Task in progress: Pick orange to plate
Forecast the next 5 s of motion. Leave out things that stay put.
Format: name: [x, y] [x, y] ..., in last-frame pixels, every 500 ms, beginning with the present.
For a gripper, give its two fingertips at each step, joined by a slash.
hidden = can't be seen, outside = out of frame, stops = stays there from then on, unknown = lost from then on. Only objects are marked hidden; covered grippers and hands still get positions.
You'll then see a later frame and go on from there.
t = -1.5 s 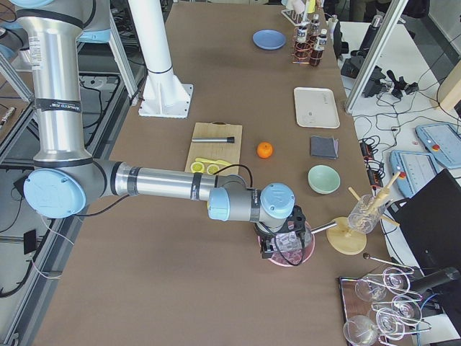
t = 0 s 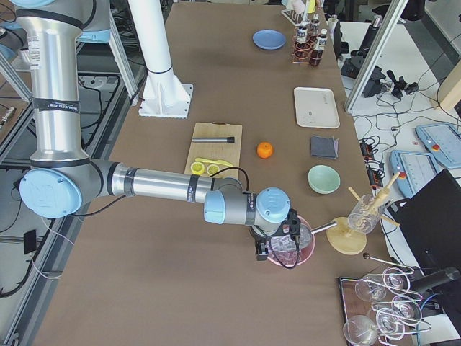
left gripper: [261, 259]/[261, 250] [258, 261]/[257, 251] [254, 262]/[254, 252] [252, 262]/[252, 253] [252, 261]/[252, 252] [253, 260]/[252, 251] [253, 259]/[252, 250] [254, 259]/[253, 249] [254, 258]/[254, 248] [255, 257]/[255, 247] [257, 250]/[256, 241]

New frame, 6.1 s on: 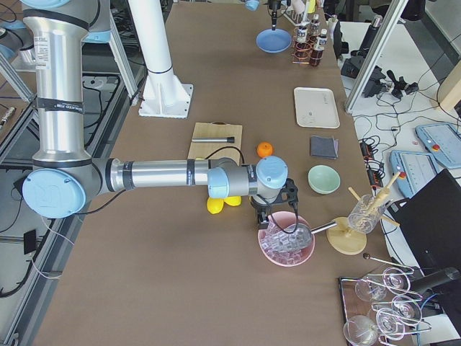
orange: [264, 150] hidden hidden hidden [264, 147] [264, 136] [264, 125] [259, 114] [250, 103] [244, 96] [244, 98]
blue plate: [274, 40] [268, 52] [259, 69] [250, 85] [243, 98] stops
left gripper: [263, 228]/[261, 220] [268, 190]/[266, 184] [269, 176]/[267, 169] [269, 164]/[267, 157] [269, 153]/[267, 145] [268, 141]/[266, 133] [266, 130]/[265, 122] [260, 119]/[260, 111] [249, 108]/[249, 100] [243, 101]/[243, 93] [244, 103]/[244, 95]
right gripper: [274, 30]/[274, 29] [267, 42]/[267, 41] [258, 58]/[258, 56] [250, 73]/[250, 72] [244, 85]/[244, 83] [248, 81]/[248, 79] [252, 78]/[252, 75] [258, 71]/[258, 69] [264, 63]/[264, 60] [269, 57]/[268, 55] [270, 57]/[269, 54]

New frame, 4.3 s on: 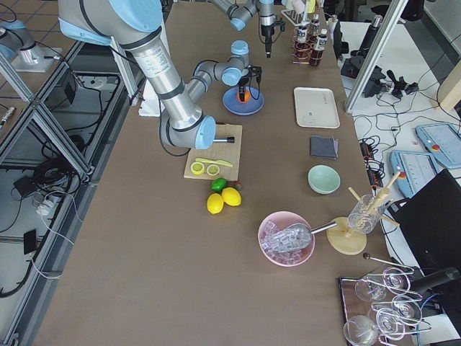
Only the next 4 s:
left gripper: [242, 101]/[243, 93] [244, 102]/[244, 94] [247, 108]/[247, 100] [263, 149]/[262, 141] [280, 189]/[278, 182] [288, 227]/[285, 220] [283, 253]/[281, 244] [277, 263]/[276, 253] [279, 263]/[277, 254]
right gripper: [269, 58]/[268, 55] [269, 57]/[269, 54] [270, 54]/[269, 52] [269, 37]/[269, 34] [268, 20]/[268, 17] [268, 9]/[268, 7] [270, 8]/[270, 6] outside outside

